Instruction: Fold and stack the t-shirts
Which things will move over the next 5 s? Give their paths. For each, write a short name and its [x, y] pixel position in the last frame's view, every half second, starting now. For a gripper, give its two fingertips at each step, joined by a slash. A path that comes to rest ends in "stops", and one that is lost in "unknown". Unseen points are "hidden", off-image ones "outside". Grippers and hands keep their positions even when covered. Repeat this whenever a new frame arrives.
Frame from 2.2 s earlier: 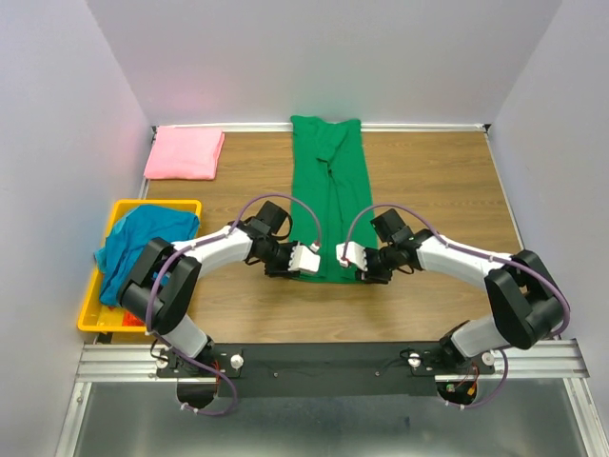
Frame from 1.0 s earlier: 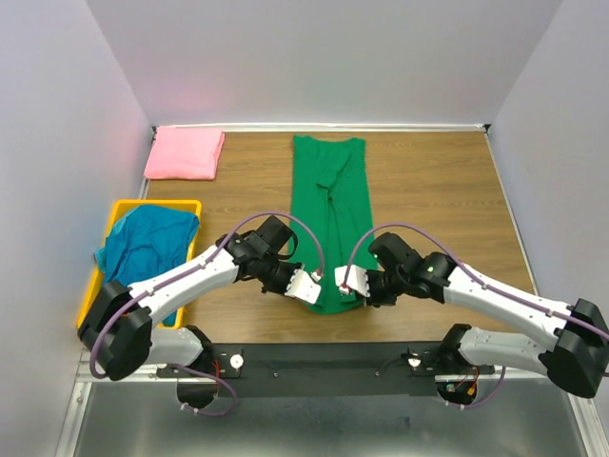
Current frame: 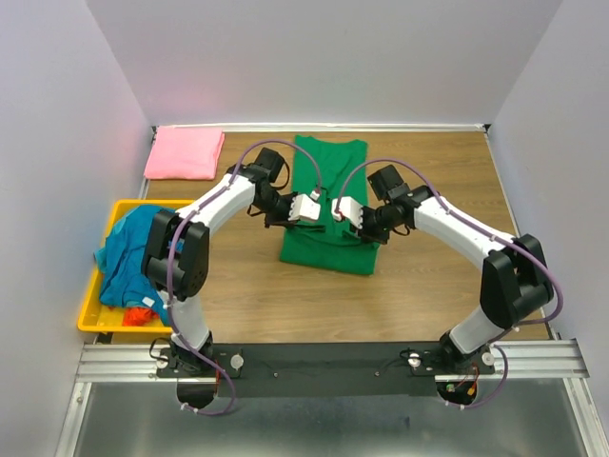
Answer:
green t-shirt: [329, 207] [326, 201] [323, 196] [323, 194] [322, 192] [321, 192] [322, 191] [324, 190] [328, 189] [327, 191] [324, 197]
robot's left gripper: [292, 227]/[292, 227] [288, 207]/[288, 207] [286, 194]/[286, 194] [287, 186]/[287, 186] [284, 187]/[284, 187] [278, 166]/[279, 178] [288, 221]/[290, 226] [287, 245]/[289, 246] [304, 226]/[306, 230] [310, 235]/[314, 235] [299, 239]/[303, 240]
robot's right gripper: [362, 241]/[362, 241] [356, 218]/[356, 218] [352, 207]/[352, 207] [351, 196]/[351, 196] [348, 197]/[348, 197] [347, 181]/[352, 169] [334, 217]/[338, 215] [346, 249]/[349, 249] [330, 223]/[334, 222] [324, 238]/[327, 240] [339, 237]/[342, 238]

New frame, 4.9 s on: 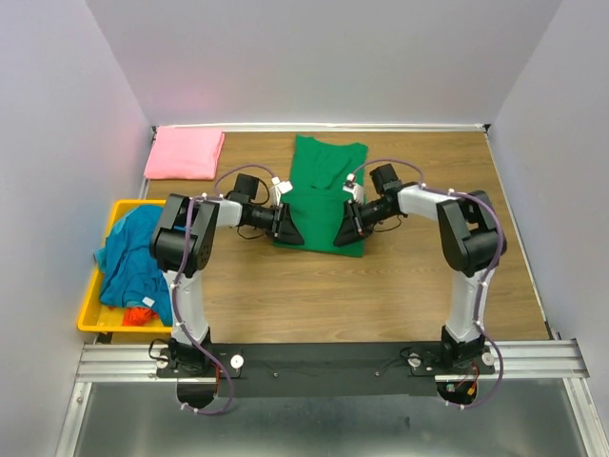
green t-shirt: [324, 197] [324, 198] [324, 194] [324, 194] [324, 194] [324, 194] [324, 194] [326, 187] [326, 202] [325, 240] [320, 252]
robot's left gripper: [301, 241]/[304, 241] [304, 187]/[308, 190] [293, 195]/[298, 196] [268, 191]/[273, 209] [271, 228]/[270, 246] [280, 230]/[277, 247] [286, 237]/[284, 243] [287, 225]/[287, 225] [284, 222]/[284, 222] [283, 233]/[283, 233] [284, 212]/[284, 212]
robot's right gripper: [334, 243]/[337, 244] [345, 204]/[348, 204] [352, 201]/[357, 201] [345, 225]/[353, 208] [358, 258]/[361, 240] [354, 254]/[355, 243] [355, 247]/[355, 247] [359, 241]/[359, 241] [365, 235]/[365, 235] [371, 247]/[371, 247] [363, 226]/[363, 226]

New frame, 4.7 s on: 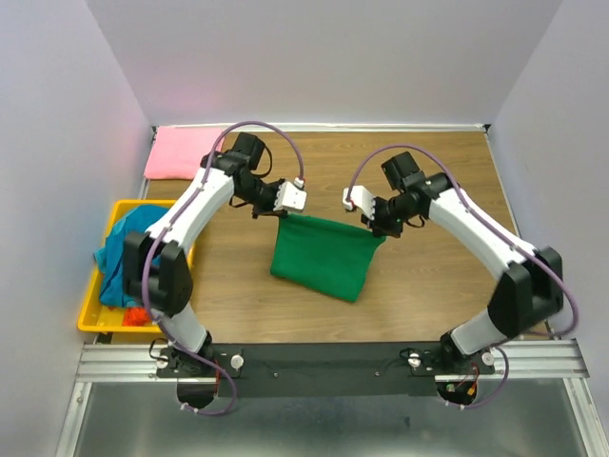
green t-shirt: [324, 256] [317, 249] [318, 262] [320, 274] [321, 277] [323, 271] [325, 256] [326, 253] [331, 239] [332, 234] [332, 233]
robot's left gripper: [286, 216]/[286, 216] [285, 213]/[285, 213] [284, 227]/[284, 227] [280, 235]/[279, 246] [284, 237]/[284, 248] [289, 239]/[289, 239] [270, 199]/[279, 207] [312, 224]/[320, 229] [303, 205]/[313, 204] [308, 208]/[317, 211] [300, 236]/[309, 234]
robot's right gripper: [374, 234]/[374, 234] [359, 229]/[359, 229] [359, 233]/[359, 233] [369, 237]/[373, 231] [357, 242]/[362, 237] [359, 239]/[359, 239] [360, 212]/[378, 201] [328, 212]/[341, 213] [342, 206]/[354, 212] [331, 202]/[343, 208] [343, 230]/[354, 239]

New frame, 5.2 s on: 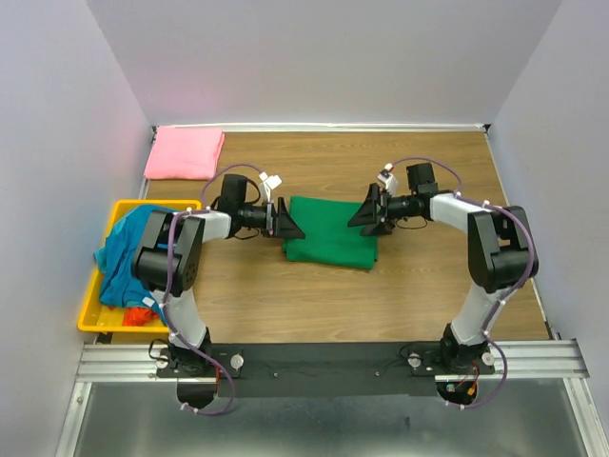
robot's left gripper: [297, 236]/[306, 236] [312, 253]/[320, 254] [301, 253]/[307, 252] [262, 161]/[280, 178] [212, 142]/[238, 152] [212, 161]/[237, 169] [214, 173]/[239, 180] [217, 179]/[241, 183] [239, 192]/[259, 189] [272, 199]/[288, 188] [293, 214]/[307, 198]
robot's right gripper: [348, 225]/[359, 233] [337, 251]/[347, 265] [348, 245]/[356, 258] [348, 203]/[364, 197] [299, 234]/[308, 221] [287, 244]/[293, 233] [288, 250]/[294, 240] [291, 244]/[291, 244] [299, 228]/[299, 228] [302, 227]/[302, 227] [295, 217]/[295, 217]

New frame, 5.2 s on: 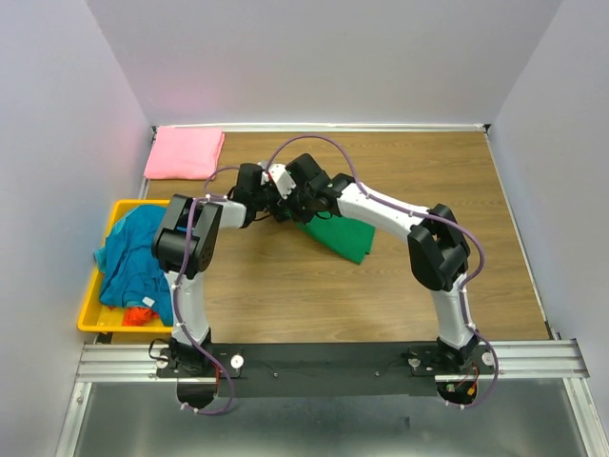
green t-shirt: [337, 224] [337, 224] [323, 204] [291, 174] [241, 142] [223, 134] [215, 134] [213, 135] [213, 126] [204, 129] [197, 136]
robot's left gripper: [299, 209]/[309, 197] [309, 202]/[311, 199] [303, 178]/[303, 178] [277, 145]/[277, 145] [229, 115]/[229, 115] [217, 112]/[217, 112] [208, 109]/[208, 109] [206, 111]/[206, 111] [205, 101]/[205, 101] [195, 102]/[195, 102] [185, 122]/[185, 122]
robot's right gripper: [294, 218]/[294, 218] [292, 216]/[292, 216] [297, 219]/[316, 198] [337, 189]/[361, 170] [354, 194]/[378, 174] [357, 196]/[380, 176] [357, 196]/[380, 176] [356, 198]/[380, 178] stops

